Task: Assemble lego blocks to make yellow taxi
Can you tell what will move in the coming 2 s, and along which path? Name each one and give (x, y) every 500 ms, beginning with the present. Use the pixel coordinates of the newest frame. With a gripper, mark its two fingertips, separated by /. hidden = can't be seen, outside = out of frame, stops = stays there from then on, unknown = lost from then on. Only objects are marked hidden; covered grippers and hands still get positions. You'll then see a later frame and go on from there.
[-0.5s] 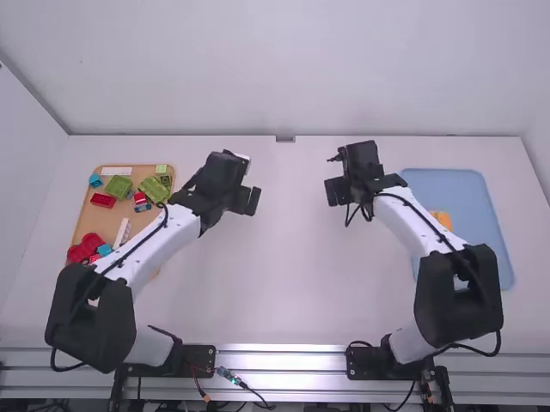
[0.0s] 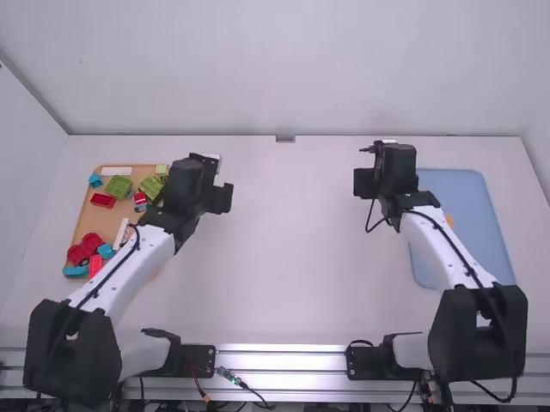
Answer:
robot's left gripper: (202, 181)/(230, 186) (176, 204)/(194, 205) (183, 240)/(187, 240) (186, 253)/(186, 253) (181, 242)/(181, 242)
robot's right gripper: (358, 174)/(387, 173) (382, 184)/(402, 184) (387, 223)/(393, 223) (386, 251)/(386, 251) (389, 246)/(389, 246)

